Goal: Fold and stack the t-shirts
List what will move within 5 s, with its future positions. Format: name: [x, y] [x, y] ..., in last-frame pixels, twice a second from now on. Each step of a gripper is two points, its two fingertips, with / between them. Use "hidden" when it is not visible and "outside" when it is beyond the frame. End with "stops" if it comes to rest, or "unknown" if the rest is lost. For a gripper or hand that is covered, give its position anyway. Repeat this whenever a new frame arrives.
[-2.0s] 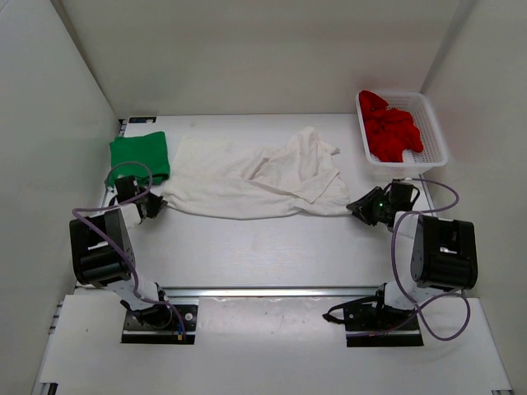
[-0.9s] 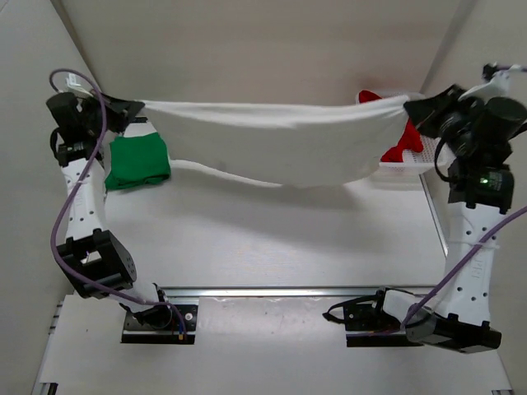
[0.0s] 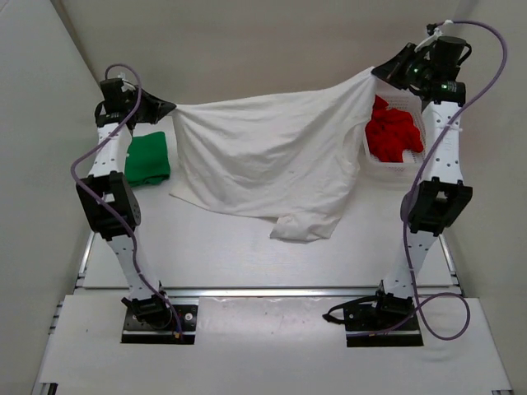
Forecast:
white t-shirt: [273, 155] [266, 146] [264, 157] [268, 176] [265, 192] [263, 196] [263, 196] [263, 196] [263, 196] [264, 204] [264, 211]
robot's left gripper: [172, 103]/[172, 103] [149, 69]/[149, 69] [180, 181]/[180, 181] [174, 207]/[174, 207] [163, 233]/[164, 233] [158, 221]/[172, 210] [231, 247]/[231, 247] [226, 248]/[226, 248] [230, 232]/[230, 232] [229, 247]/[230, 247] [211, 208]/[218, 204]
robot's right gripper: [376, 69]/[376, 69] [399, 44]/[399, 44] [352, 187]/[352, 187] [362, 214]/[362, 214] [365, 231]/[365, 231] [358, 224]/[363, 228] [303, 241]/[303, 241] [308, 245]/[308, 245] [286, 234]/[286, 234] [283, 253]/[283, 253] [294, 218]/[294, 218]

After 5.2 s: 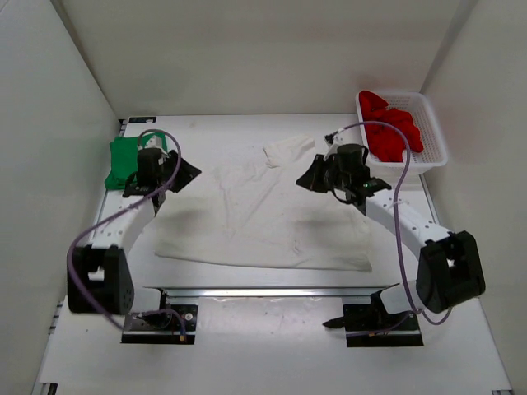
white t-shirt: [264, 211] [264, 211] [265, 211] [266, 211] [266, 211] [266, 211] [282, 211] stops
robot's left gripper: [193, 178]/[201, 171] [195, 164]/[200, 159] [164, 175]/[168, 170] [156, 161]/[160, 155] [177, 149]/[185, 144] [157, 165]/[164, 158] [177, 156]/[186, 149] [181, 145]/[191, 140] [184, 155]/[193, 151] [179, 158]/[188, 154] [191, 157]/[192, 156]
robot's right gripper: [297, 182]/[297, 182] [318, 199]/[318, 199] [325, 197]/[325, 197] [348, 208]/[348, 208] [328, 159]/[328, 159] [318, 182]/[318, 182] [338, 188]/[338, 188] [318, 162]/[322, 161] [315, 157]/[319, 157] [322, 148]/[325, 149] [324, 137]/[328, 137]

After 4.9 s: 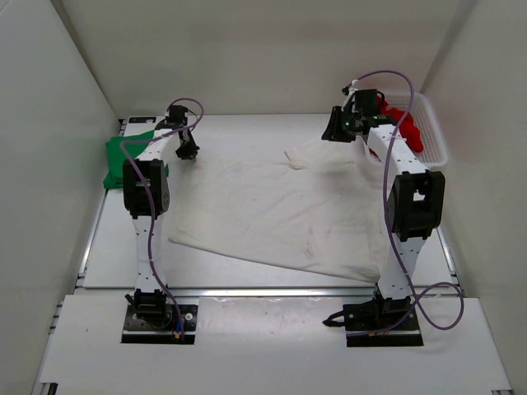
white t-shirt: [282, 211] [282, 211] [282, 211] [282, 211] [282, 212] [282, 214] [282, 222] [282, 228] [282, 232] stops
robot's left gripper: [190, 157]/[194, 156] [189, 161]/[190, 161] [189, 163]/[190, 162] [188, 161]/[188, 160] [183, 160]/[184, 160] [183, 157]/[184, 157] [176, 170]/[177, 170] [175, 178]/[176, 177] [170, 201]/[173, 198] [198, 174]/[203, 172] [255, 215]/[258, 215]
robot's right gripper: [324, 137]/[328, 138] [326, 131]/[335, 132] [322, 136]/[331, 138] [322, 138]/[322, 138] [332, 124]/[332, 124] [334, 155]/[334, 155] [346, 179]/[346, 179] [360, 208]/[360, 208] [355, 237]/[355, 237] [349, 229]/[352, 230] [325, 213]/[333, 215]

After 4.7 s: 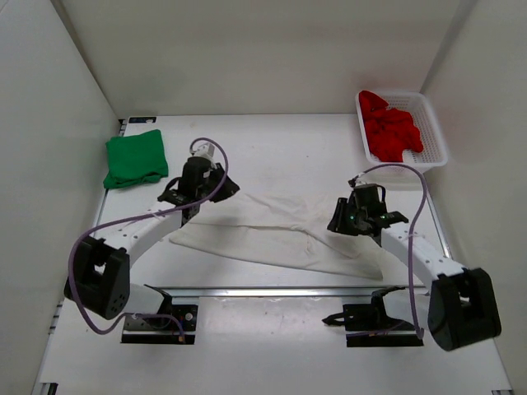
robot's left gripper: [234, 188]/[238, 186] [262, 227]/[266, 227] [259, 232]/[261, 232] [258, 229]/[261, 229] [258, 228]/[260, 228] [258, 225]/[260, 225] [259, 222]/[261, 221] [255, 231]/[257, 231] [239, 219]/[241, 218] [212, 211]/[213, 209] [248, 176]/[250, 174]
robot's right gripper: [330, 227]/[335, 228] [319, 208]/[327, 210] [313, 212]/[320, 214] [315, 218]/[315, 218] [315, 227]/[315, 227] [310, 240]/[310, 240] [311, 245]/[311, 245] [312, 248]/[320, 250] [358, 222]/[359, 224] [358, 204]/[362, 209] [361, 206]/[365, 211]

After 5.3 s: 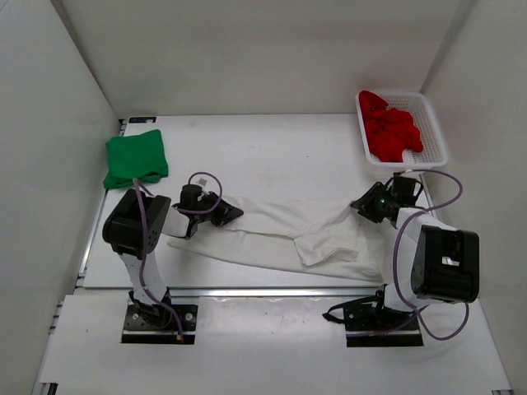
robot's left gripper: [241, 213]/[242, 212] [215, 195]/[215, 193] [256, 204]/[258, 203] [264, 209]/[267, 208] [263, 212]/[265, 211] [257, 211]/[259, 210] [255, 214]/[257, 212] [264, 211]/[266, 210] [281, 237]/[285, 236] [283, 255]/[293, 255] [301, 259]/[302, 259]
robot's right gripper: [354, 205]/[358, 209] [344, 202]/[348, 206] [344, 221]/[348, 224] [351, 218]/[355, 221] [347, 221]/[347, 221] [355, 220]/[355, 220] [357, 238]/[357, 238] [353, 225]/[357, 227] [320, 255]/[328, 258] [341, 244]/[347, 248] [342, 242]/[349, 247]

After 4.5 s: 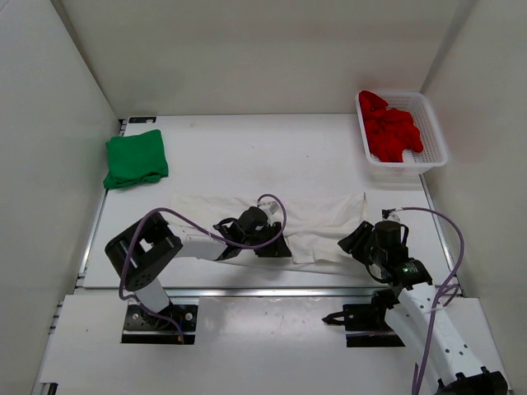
white t-shirt: [273, 233] [273, 233] [274, 233] [274, 235] [274, 235] [271, 232] [266, 224] stops
robot's left gripper: [283, 254]/[292, 254] [300, 258]/[302, 258] [299, 245]/[299, 245] [276, 266]/[287, 262] [255, 244]/[264, 240] [233, 231]/[239, 223] [220, 225]/[226, 216] [252, 232]/[261, 228] [259, 245]/[268, 242] [254, 241]/[263, 237] [234, 224]/[243, 219]
robot's right gripper: [340, 244]/[346, 248] [342, 242]/[349, 247] [342, 244]/[348, 248] [345, 243]/[352, 248] [357, 220]/[363, 226] [355, 204]/[355, 204] [354, 173]/[360, 179] [334, 226]/[336, 227] [330, 248]/[334, 250] [336, 239]/[336, 239] [335, 253]/[338, 254]

